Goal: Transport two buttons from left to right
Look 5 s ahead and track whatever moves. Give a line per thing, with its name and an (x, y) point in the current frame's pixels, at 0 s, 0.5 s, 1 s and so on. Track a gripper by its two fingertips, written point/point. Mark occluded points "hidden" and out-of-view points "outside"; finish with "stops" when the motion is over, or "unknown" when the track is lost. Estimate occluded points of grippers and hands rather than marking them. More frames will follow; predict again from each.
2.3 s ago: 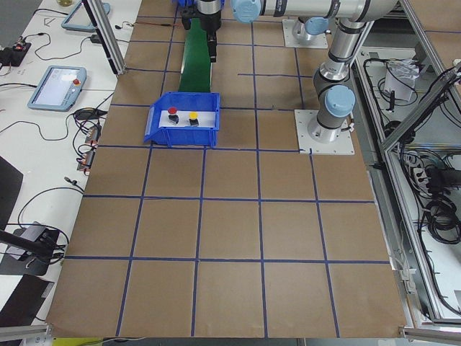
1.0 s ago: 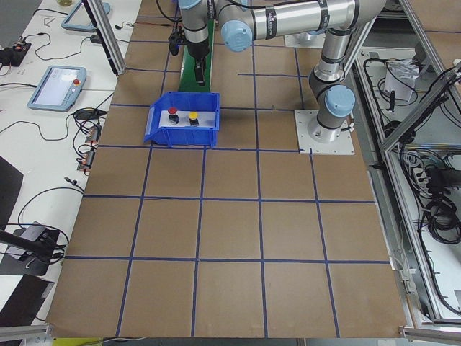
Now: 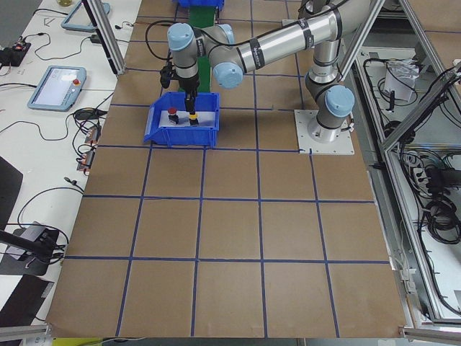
yellow push button: (193, 119) (193, 119) (193, 119) (193, 119) (193, 119) (192, 108) (189, 91) (188, 77) (190, 78) stops
robot's left gripper: (193, 114)/(195, 98) (190, 120)/(193, 104) (191, 119)/(194, 104) (191, 125)/(193, 110) (192, 125)/(193, 115) (187, 118)/(188, 111) (182, 95)/(183, 88) (185, 77)/(187, 71) (187, 80)/(188, 74) (188, 81)/(189, 75) (182, 78)/(185, 64)

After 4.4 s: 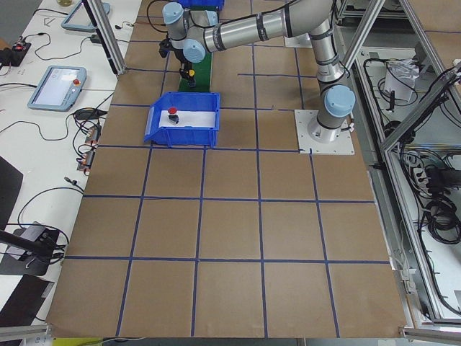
yellow push button: (192, 78) (191, 76) (191, 74) hidden hidden hidden hidden hidden hidden (193, 61) hidden
red push button: (173, 115) (173, 115) (173, 115) (173, 115) (173, 115) (173, 115) (173, 115) (175, 109) (181, 95) (187, 82) (189, 79)
robot's left gripper: (188, 81)/(190, 75) (184, 79)/(187, 66) (172, 89)/(173, 73) (169, 112)/(172, 96) (170, 120)/(177, 105) (168, 123)/(175, 109) (168, 126)/(174, 113) (170, 121)/(173, 115) (172, 109)/(174, 103) (185, 90)/(185, 84) (190, 83)/(189, 78)
robot's right gripper: outside outside outside outside outside (212, 1)/outside (209, 3)/outside (204, 2)/(189, 0) (202, 4)/(186, 4) stops

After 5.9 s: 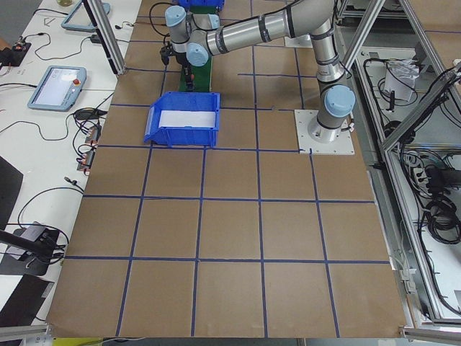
red push button: (189, 81) (190, 79) (190, 77) (190, 76) (190, 74) (190, 72) (191, 70) (191, 68) (191, 67) (192, 65) (192, 63)
robot's left gripper: (190, 87)/(189, 80) (188, 79)/(187, 67) (192, 68)/(191, 55) (207, 67)/(206, 52) stops

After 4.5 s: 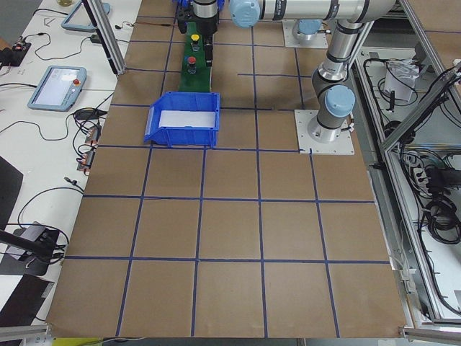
yellow push button: (195, 43) (195, 41) (196, 39) (196, 37) (196, 36) (196, 34) (196, 33) (197, 31) (197, 30) stops
red push button: (192, 65) (192, 63) (192, 61) (192, 59) (193, 57) (193, 56) (193, 54) (193, 52) (194, 50) stops

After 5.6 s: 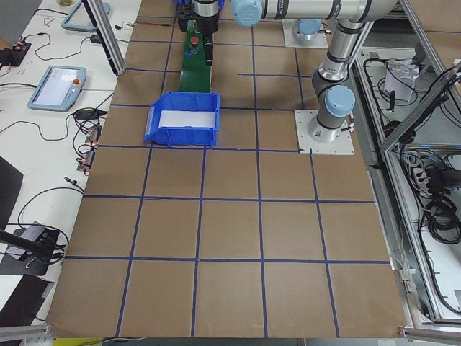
red push button: (194, 45) (194, 43) (195, 42) (195, 40) (195, 38) (195, 37) (195, 35) (196, 34) (196, 32) stops
robot's right gripper: (203, 17)/(188, 17) (203, 17)/(188, 17) (203, 18)/(188, 18) (203, 19)/(188, 19) (203, 20)/(189, 20) (198, 21)/(193, 21) (193, 11)/(188, 11) outside outside outside outside

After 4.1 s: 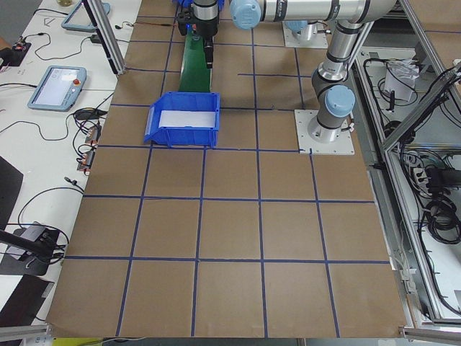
robot's right gripper: outside outside outside outside (195, 8)/(180, 8) (198, 17)/(183, 17) (202, 17)/(187, 16) (204, 17)/(189, 17) (204, 18)/(189, 18) (204, 19)/(190, 19) (199, 19)/(193, 19)

